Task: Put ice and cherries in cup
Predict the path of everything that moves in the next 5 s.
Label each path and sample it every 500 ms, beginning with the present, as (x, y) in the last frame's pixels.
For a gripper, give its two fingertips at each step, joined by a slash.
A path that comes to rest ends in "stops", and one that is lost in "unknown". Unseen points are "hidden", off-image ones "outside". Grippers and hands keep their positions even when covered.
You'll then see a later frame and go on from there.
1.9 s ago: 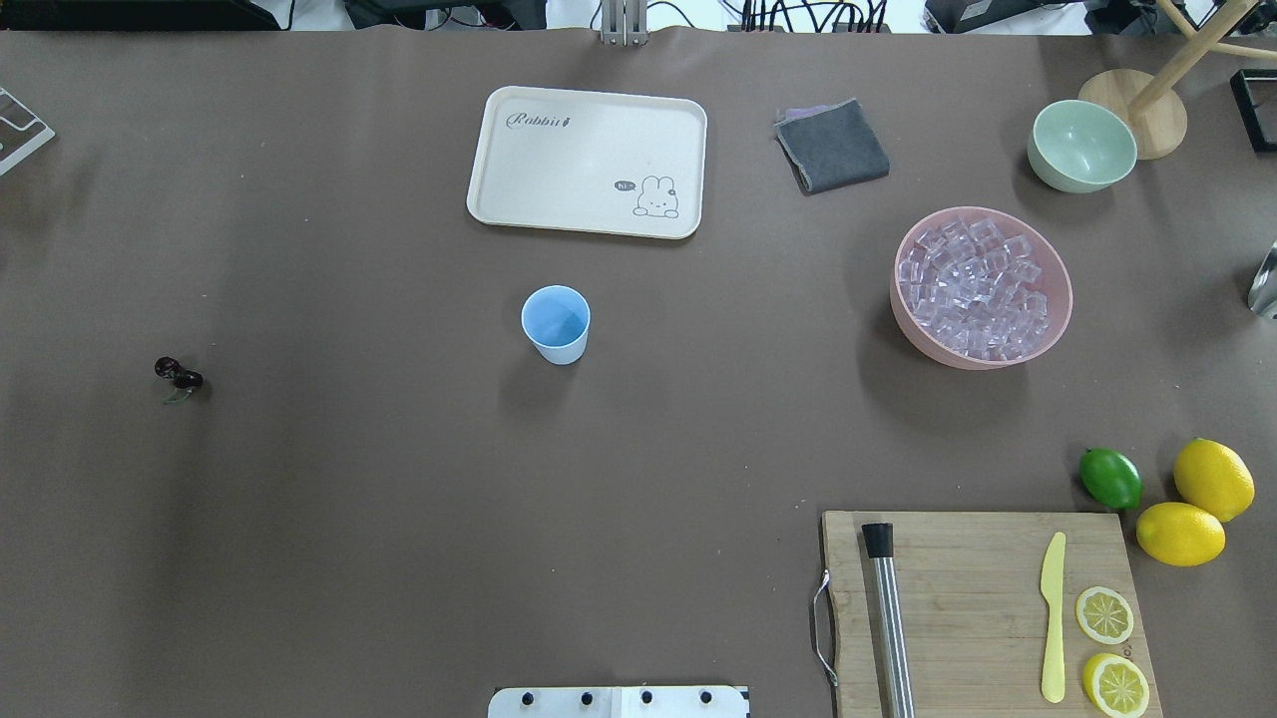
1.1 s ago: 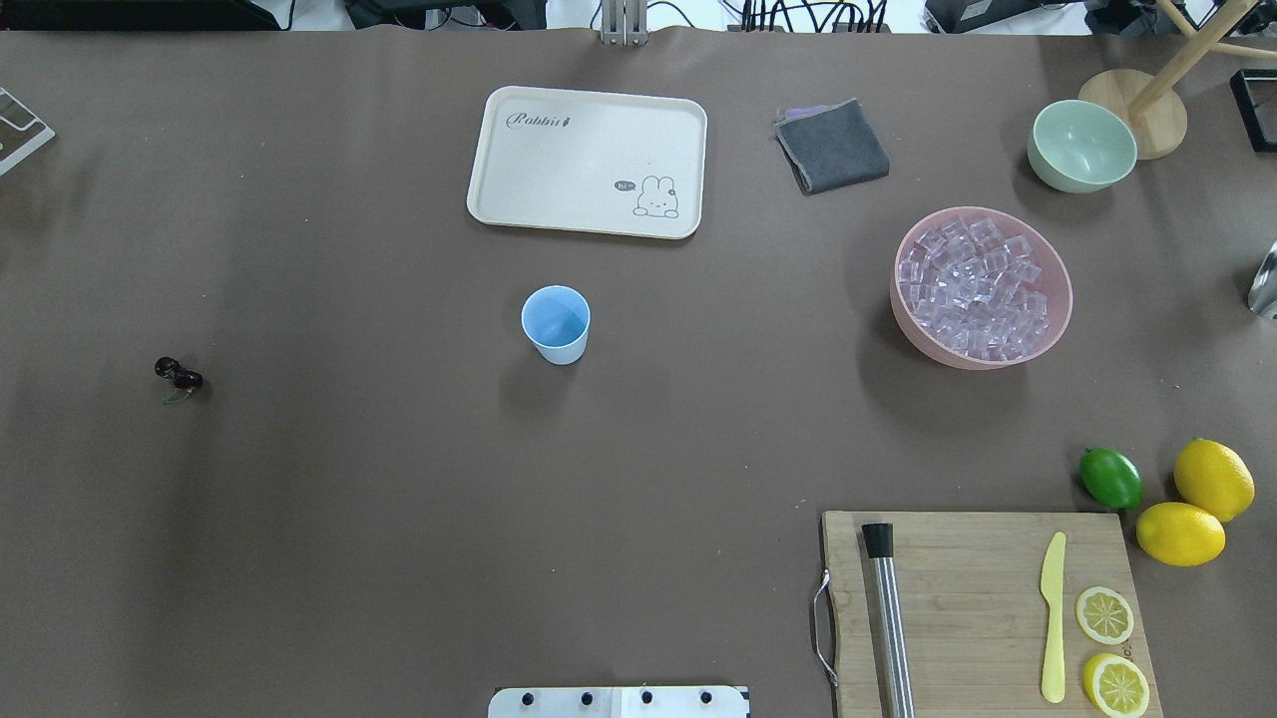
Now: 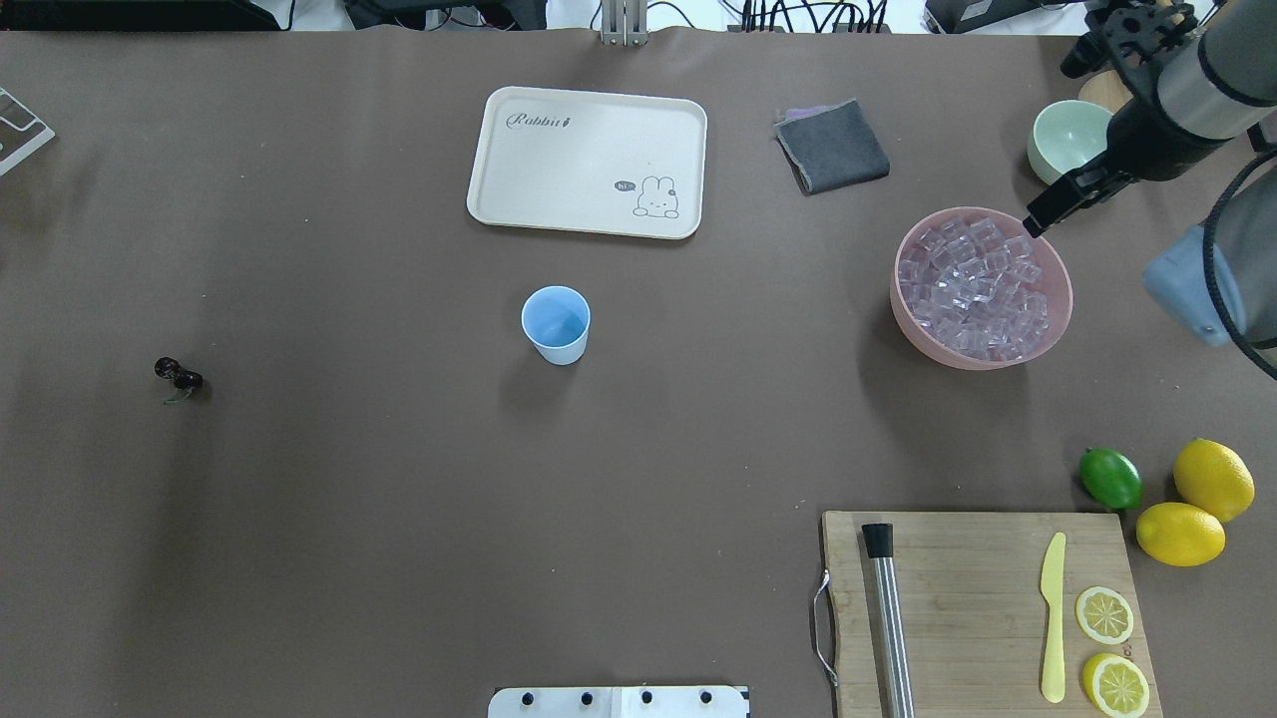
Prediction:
clear ice cube: (928, 289) (928, 289) (928, 289) (928, 289) (928, 289) (927, 287) (916, 266) (823, 246) hidden hidden hidden
robot's right gripper: (1033, 228)/(1095, 194) (977, 236)/(1040, 208) (950, 245)/(1015, 224) (935, 262)/(1001, 244) (934, 284)/(992, 266) (928, 290)/(964, 278) (916, 264)/(953, 254) (782, 249)/(824, 242) (560, 275)/(604, 275) (527, 296)/(570, 297) (527, 292)/(608, 292)

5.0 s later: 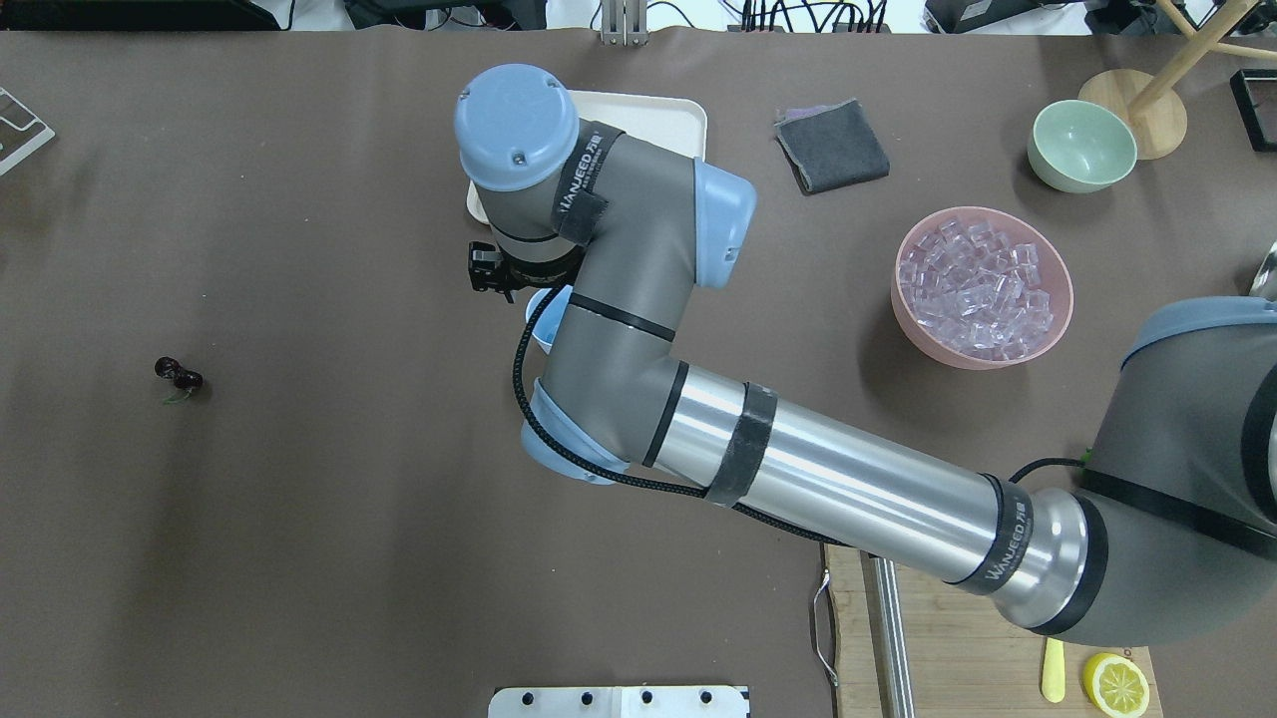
clear ice cube: (948, 315) hidden hidden hidden (948, 315) (948, 315) (947, 314) (946, 311) (851, 283) (786, 263) hidden
robot's right gripper: (529, 292)/(609, 291) (757, 289)/(837, 274) (913, 290)/(989, 265) (932, 287)/(998, 261) (951, 293)/(988, 278) (959, 309)/(993, 294) (955, 321)/(983, 308) (959, 316)/(976, 307) (911, 277)/(927, 270) (712, 282)/(731, 278) (555, 290)/(574, 289)

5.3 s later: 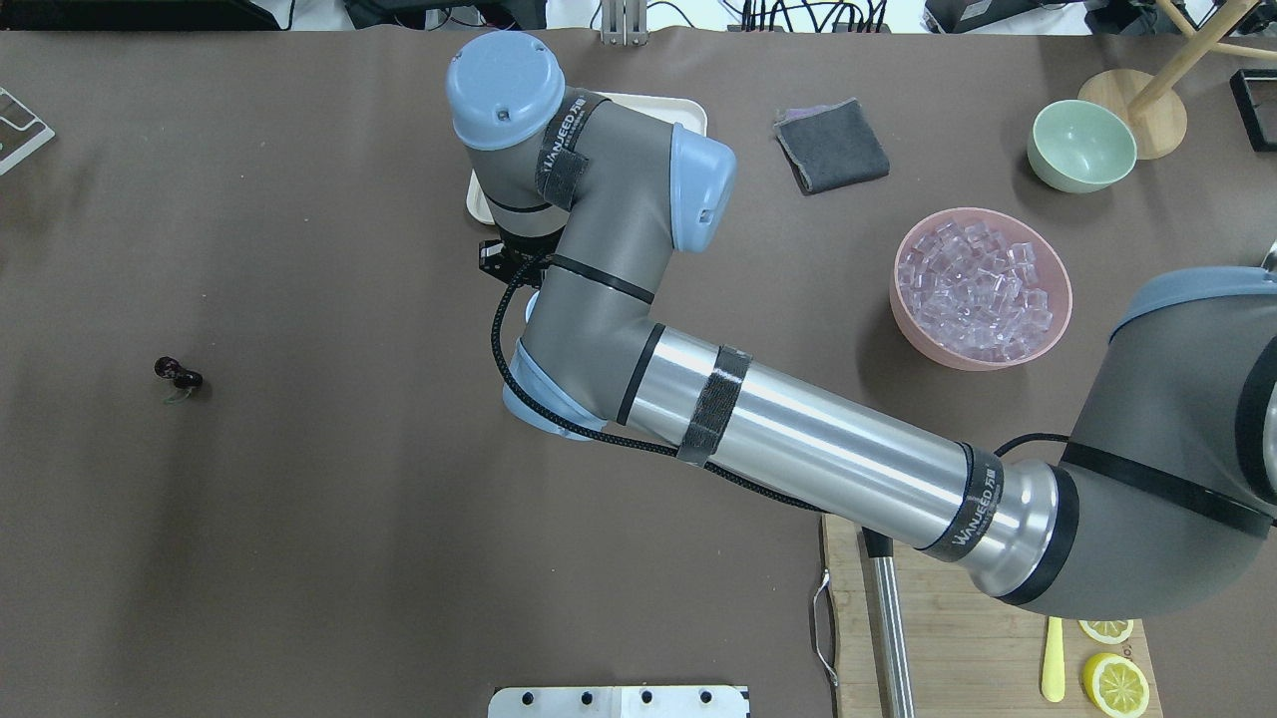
pair of dark cherries: (180, 375) (180, 375) (180, 375) (180, 375) (180, 375) (180, 375) (180, 375) (183, 387) (190, 379) (255, 321) (381, 239)
robot's left gripper: outside outside outside (53, 275)/(122, 275) (134, 312)/(201, 313) (146, 354)/(211, 360) (145, 366)/(200, 372) (166, 365)/(195, 369) (172, 363)/(194, 365) (224, 304)/(247, 305) (378, 204)/(405, 202)
robot's right gripper: (550, 295)/(572, 294) (606, 303)/(680, 295) (960, 235)/(1035, 210) outside outside stops

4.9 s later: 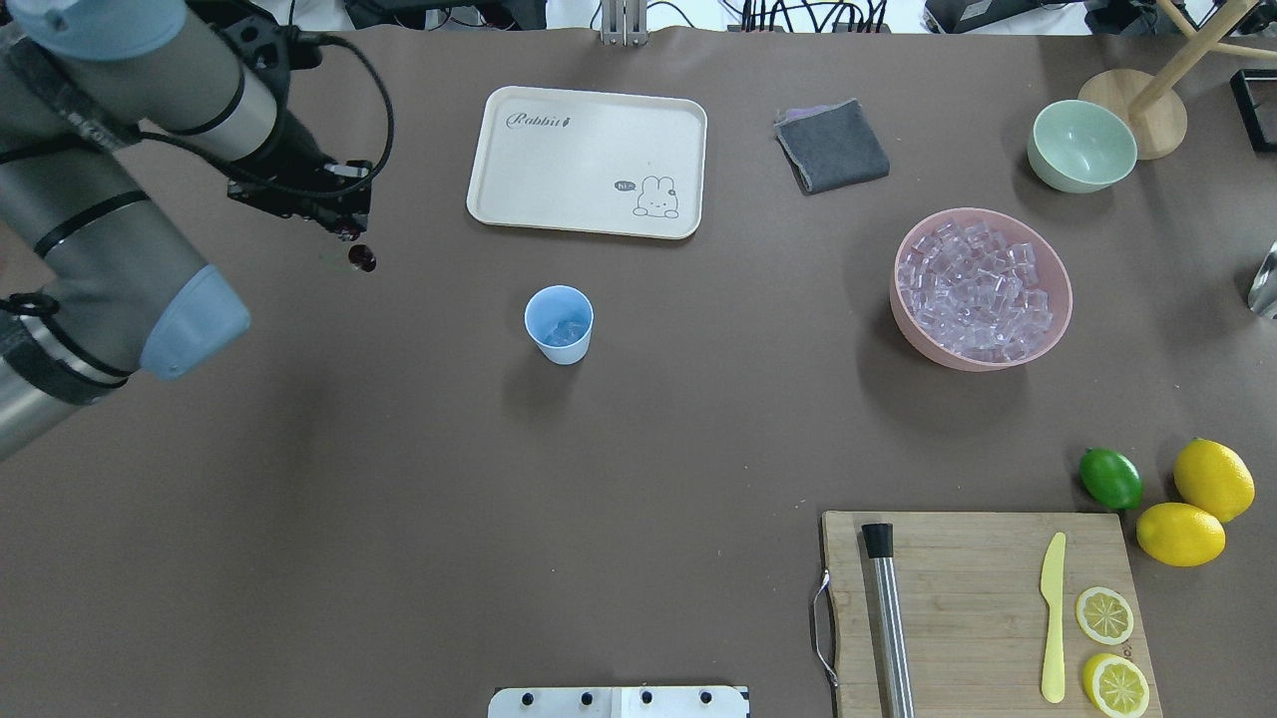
pair of dark cherries: (357, 247) (454, 231) (534, 265) (541, 272) (546, 286) (558, 312) (563, 323) stops
robot's left gripper: (336, 223)/(362, 222) (475, 215)/(502, 212) (513, 244)/(540, 240) (518, 249)/(545, 245) (520, 251)/(548, 247) (479, 258)/(550, 248) (242, 207)/(326, 200) outside/(9, 118) outside outside outside

